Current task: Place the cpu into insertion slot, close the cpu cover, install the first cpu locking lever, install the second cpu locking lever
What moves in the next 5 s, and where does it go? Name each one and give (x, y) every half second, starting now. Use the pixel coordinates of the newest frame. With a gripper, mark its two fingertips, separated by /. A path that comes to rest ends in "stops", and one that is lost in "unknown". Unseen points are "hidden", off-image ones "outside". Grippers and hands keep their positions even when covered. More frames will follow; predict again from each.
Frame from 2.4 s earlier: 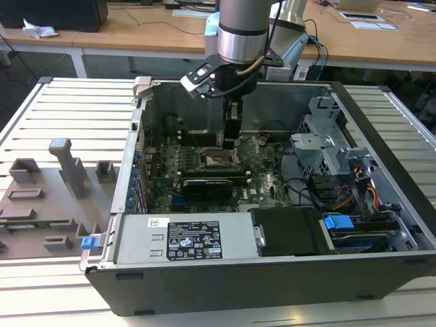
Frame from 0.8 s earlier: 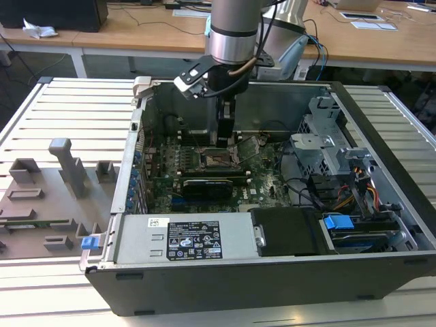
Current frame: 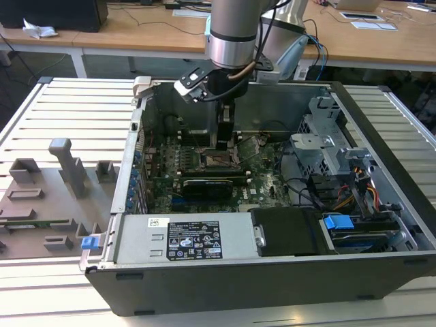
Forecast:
square CPU chip: (219, 141) (219, 143) (219, 145) (219, 147) (219, 149) (219, 150) (219, 152) (219, 154) stops
gripper: (222, 150)/(221, 137) (221, 152)/(221, 139) (221, 155)/(221, 142) (221, 156)/(221, 143) (221, 158)/(221, 145) (221, 159)/(220, 146) (221, 160)/(219, 147) (219, 163)/(218, 150) stops

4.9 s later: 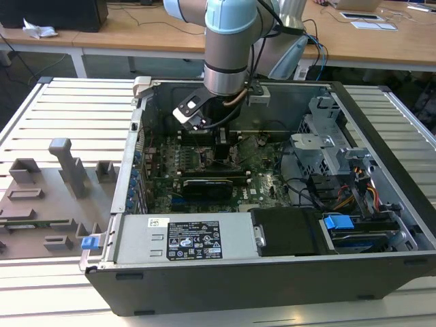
gripper: (218, 166)/(217, 153) (218, 166)/(217, 153) (218, 167)/(217, 151) (219, 161)/(217, 147) (219, 155)/(218, 148) (219, 144)/(219, 144) (219, 139)/(219, 139) (220, 135)/(220, 135) stops

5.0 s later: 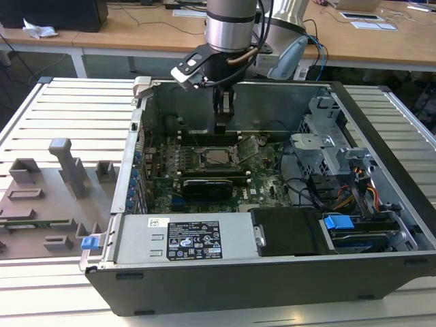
gripper: (220, 134)/(220, 134) (224, 134)/(224, 134) (230, 134)/(230, 134) (241, 134)/(241, 134) (251, 134)/(251, 134) (260, 134)/(260, 134) (266, 134)/(266, 134) (270, 134)/(269, 134) (268, 140)/(268, 140) (267, 143)/(267, 143) (267, 146)/(266, 146)

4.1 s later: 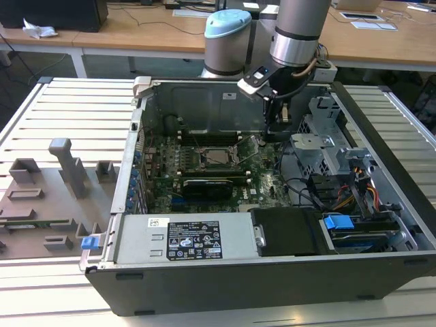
metal CPU socket cover: (247, 149) (247, 149) (247, 149) (247, 149) (246, 149) (243, 148) (240, 147) (238, 146) stops
gripper: (268, 141)/(268, 141) (267, 144)/(267, 143) (266, 147)/(266, 147) (266, 149)/(266, 149) (261, 149)/(261, 149) (255, 149)/(255, 149) (251, 149)/(251, 149) (247, 150)/(247, 149) (245, 150)/(245, 149) stops

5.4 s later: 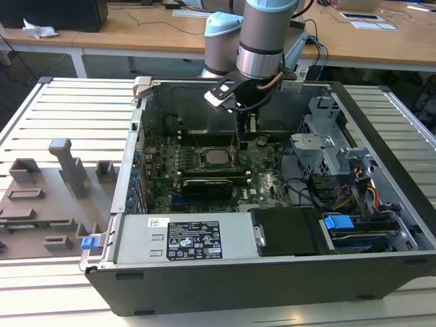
metal CPU socket cover: (234, 146) (228, 150) (222, 154) (217, 157) stops
gripper: (242, 150)/(242, 149) (240, 150)/(240, 149) (239, 150)/(239, 149) (239, 150)/(239, 150) (237, 150)/(236, 150) (234, 150)/(234, 150) (231, 151)/(231, 151) (224, 152)/(224, 152) (218, 152)/(218, 152) (216, 153)/(216, 152) (215, 153)/(215, 153)

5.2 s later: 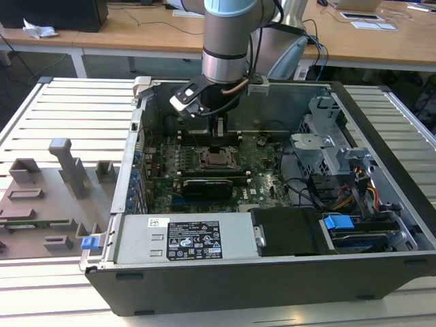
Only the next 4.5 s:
gripper: (215, 153)/(215, 153) (214, 155)/(214, 155) (212, 156)/(212, 156) (207, 156)/(206, 156) (204, 157)/(204, 157) (204, 157)/(204, 157) (205, 158)/(205, 158) (207, 158)/(207, 158) (208, 154)/(208, 154) (210, 158)/(210, 158)

